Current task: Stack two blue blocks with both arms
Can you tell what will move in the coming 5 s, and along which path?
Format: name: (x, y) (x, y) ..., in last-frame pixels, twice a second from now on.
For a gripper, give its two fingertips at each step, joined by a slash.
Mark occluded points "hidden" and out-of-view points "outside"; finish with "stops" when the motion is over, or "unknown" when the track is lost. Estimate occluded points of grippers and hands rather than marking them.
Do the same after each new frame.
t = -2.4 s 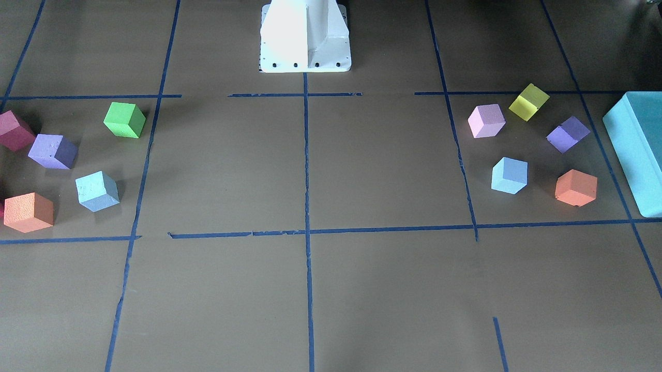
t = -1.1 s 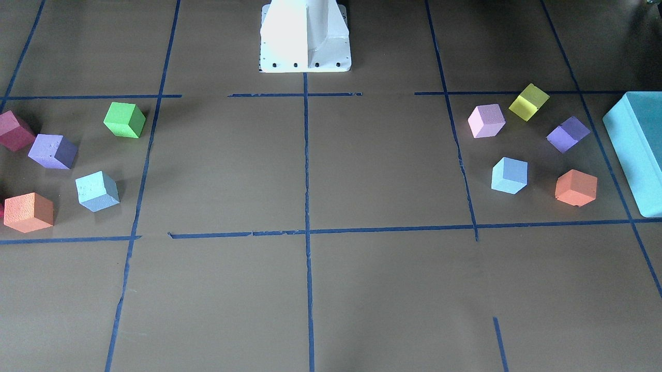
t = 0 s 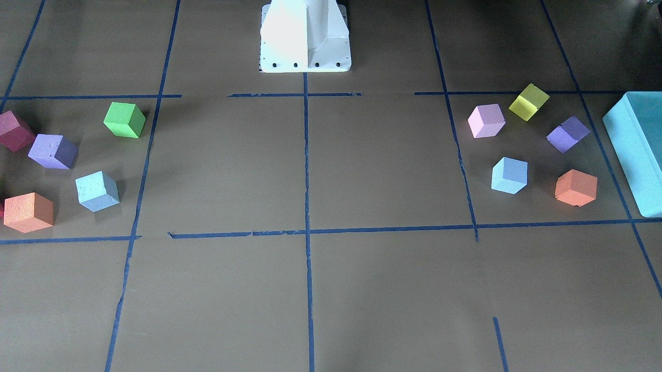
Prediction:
light blue block: (97, 191) (97, 191) (97, 191) (104, 191) (113, 191) (122, 190) (215, 175) (287, 164) (297, 165) (304, 165) (304, 165)
robot's left gripper: outside outside/(643, 145) outside/(641, 146) outside/(641, 145) outside/(633, 141) outside/(631, 141) outside/(630, 144) (661, 156)/(625, 146) (658, 157)/(622, 147) (655, 158)/(619, 148) (636, 165)/(600, 154)
robot's right gripper: outside (37, 175)/outside (98, 181)/(58, 192) (112, 182)/(73, 192) (120, 188)/(88, 197) (165, 186)/(142, 192) (271, 166)/(249, 168) (308, 169)/(288, 167) (313, 169)/(294, 168) (315, 167)/(295, 167) (323, 161)/(289, 162)

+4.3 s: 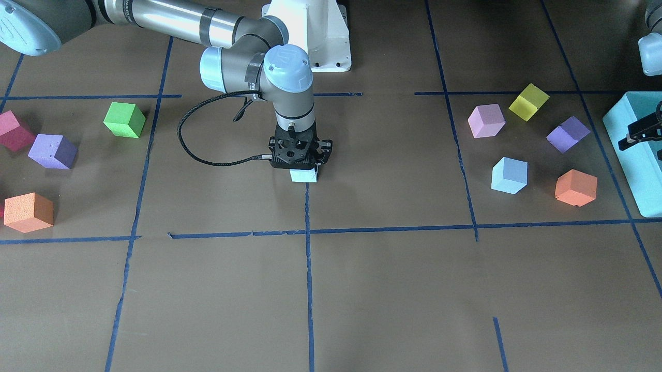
light blue block: (509, 175) (509, 175) (509, 175) (509, 175) (509, 175) (504, 175) (486, 176) (467, 176) (432, 174) (377, 168) (322, 163)
robot's left gripper: (656, 157)/(620, 148) (645, 161)/(609, 151) (604, 171)/(569, 158) (549, 180)/(514, 168) (533, 178)/(498, 168) (523, 178)/(490, 168) (519, 180)/(492, 173) (488, 181)/(467, 176) (382, 149)/(360, 146) (331, 155)/(309, 152) (328, 162)/(306, 160)
robot's right gripper: (314, 168)/(295, 167) (319, 165)/(294, 165) (303, 151)/(265, 155) (242, 160)/(201, 165) (226, 168)/(185, 173) (225, 170)/(184, 175) (225, 171)/(184, 175) (215, 175)/(173, 180) (165, 187)/(120, 192) (142, 190)/(97, 196) (142, 196)/(98, 202)

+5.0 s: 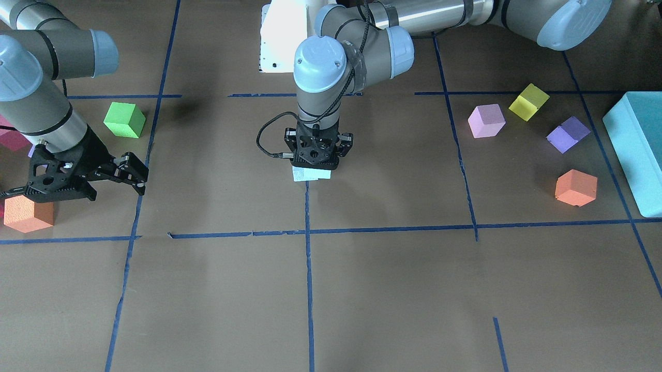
light blue block: (319, 162) (314, 159) (309, 155) (304, 151) stops
robot's left gripper: (328, 162)/(306, 160) (319, 153)/(298, 153) (314, 147)/(292, 147) (314, 151)/(293, 151) (315, 153)/(294, 153) (315, 154)/(292, 153) (323, 142)/(284, 140) (416, 134)/(373, 128) (574, 150)/(528, 136) outside/(658, 153) outside
robot's right gripper: (142, 197)/(98, 203) (143, 205)/(100, 212) (144, 205)/(101, 212) (144, 205)/(101, 212) (144, 205)/(101, 212) (144, 205)/(101, 212) (143, 205)/(100, 212) (94, 209)/(50, 216) outside outside outside

